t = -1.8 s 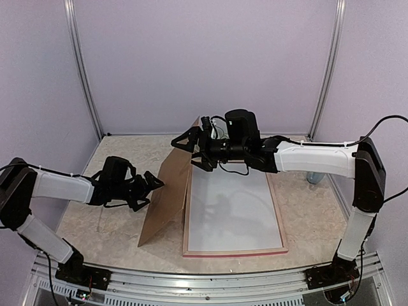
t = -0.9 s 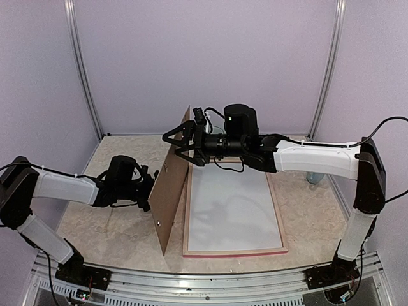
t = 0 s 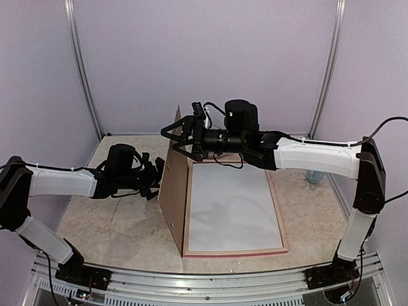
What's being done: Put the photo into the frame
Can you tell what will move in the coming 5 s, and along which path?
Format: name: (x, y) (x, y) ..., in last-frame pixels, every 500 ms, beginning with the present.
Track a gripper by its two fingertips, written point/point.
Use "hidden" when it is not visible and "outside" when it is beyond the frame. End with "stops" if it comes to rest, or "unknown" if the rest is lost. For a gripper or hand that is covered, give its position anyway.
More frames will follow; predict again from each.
brown backing board: (177, 178) (177, 178) (172, 179) (166, 181) (161, 183) (161, 185) (160, 185) (160, 172) (174, 170) (193, 177) (203, 186)
robot's left gripper: (166, 188)/(178, 170) (163, 163)/(173, 144) (159, 150)/(167, 129) (151, 152)/(163, 134) (141, 152)/(150, 141) (142, 155)/(144, 153) (137, 157)/(137, 157) (131, 143)/(131, 143) (142, 145)/(142, 145) (165, 156)/(165, 156) (174, 163)/(174, 163)
robot's right gripper: (161, 132)/(172, 147) (162, 137)/(174, 151) (161, 137)/(173, 152) (162, 138)/(173, 152) (165, 142)/(176, 157) (168, 144)/(180, 158) (171, 144)/(183, 158) (189, 136)/(200, 151) (249, 130)/(261, 147) (269, 160)/(284, 175) (270, 180)/(285, 195)

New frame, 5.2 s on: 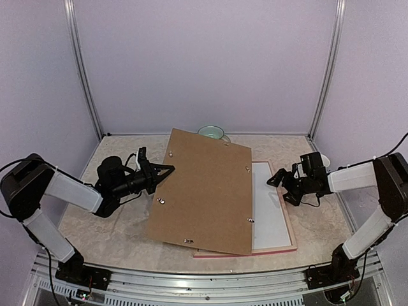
brown backing board: (206, 189) (203, 191) (201, 195) (201, 198) (203, 198) (205, 198) (206, 199) (206, 200) (205, 200) stops
wooden picture frame with white sheet: (238, 205) (228, 205) (222, 206) stops
robot's left gripper: (174, 168)/(174, 168) (172, 171)/(172, 171) (170, 177)/(170, 177) (169, 180)/(169, 180) (173, 182)/(173, 182) (176, 182)/(176, 182) (176, 184)/(176, 184) (176, 185)/(176, 180) (176, 185)/(176, 180) (175, 188)/(176, 181) (172, 194)/(175, 183)
robot's right gripper: (268, 182)/(282, 196) (259, 180)/(272, 194) (255, 179)/(269, 193) (253, 166)/(269, 174) (238, 191)/(255, 193) (230, 209)/(249, 209) (231, 220)/(250, 217) (230, 228)/(249, 224) (230, 227)/(250, 222) (227, 221)/(247, 217) (225, 219)/(245, 214)

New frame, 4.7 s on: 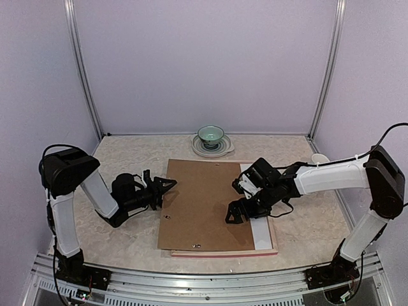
brown backing board: (205, 202) (205, 203) (205, 203) (208, 203) (211, 203) (212, 202) (210, 202) (210, 203) (216, 202) (220, 202) (221, 203)
robot's left gripper: (174, 191)/(176, 182) (169, 196)/(173, 184) (170, 194)/(177, 182) (176, 193)/(184, 183) (179, 192)/(189, 183) (178, 194)/(190, 185) (172, 194)/(187, 185) (171, 194)/(186, 186) (178, 192)/(194, 184) (181, 192)/(198, 184) (182, 193)/(199, 186)
robot's right gripper: (226, 222)/(247, 217) (226, 208)/(248, 204) (251, 193)/(273, 197) (251, 195)/(272, 201) (247, 197)/(268, 203) (247, 198)/(267, 204) stops

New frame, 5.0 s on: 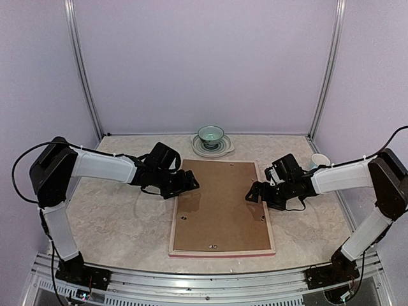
robot's left gripper: (182, 193)/(199, 186) (181, 191)/(202, 185) (178, 189)/(201, 186) (175, 187)/(198, 185) (186, 187)/(208, 188) (203, 197)/(220, 203) (201, 203)/(219, 209) (203, 206)/(220, 213) stops
robot's right gripper: (246, 198)/(265, 205) (245, 198)/(264, 205) (244, 198)/(263, 205) (245, 198)/(263, 205) (248, 196)/(268, 200) (244, 203)/(260, 203) (238, 199)/(251, 199) (242, 215)/(254, 213) (246, 219)/(259, 216) (247, 220)/(259, 217) (248, 222)/(261, 219)

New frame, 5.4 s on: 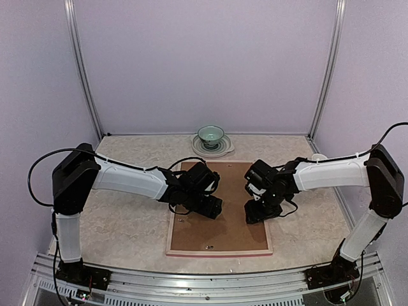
robot's left gripper: (204, 206)/(221, 212) (204, 206)/(221, 212) (204, 205)/(221, 211) (204, 205)/(221, 211) (201, 203)/(221, 210) (177, 192)/(202, 200) (161, 207)/(185, 217) (159, 211)/(181, 220) (162, 209)/(182, 217) (164, 210)/(181, 215) (164, 209)/(179, 214)
robot's right gripper: (247, 222)/(260, 218) (246, 221)/(259, 217) (246, 221)/(259, 217) (248, 222)/(260, 218) (247, 221)/(262, 216) (241, 204)/(261, 199) stops

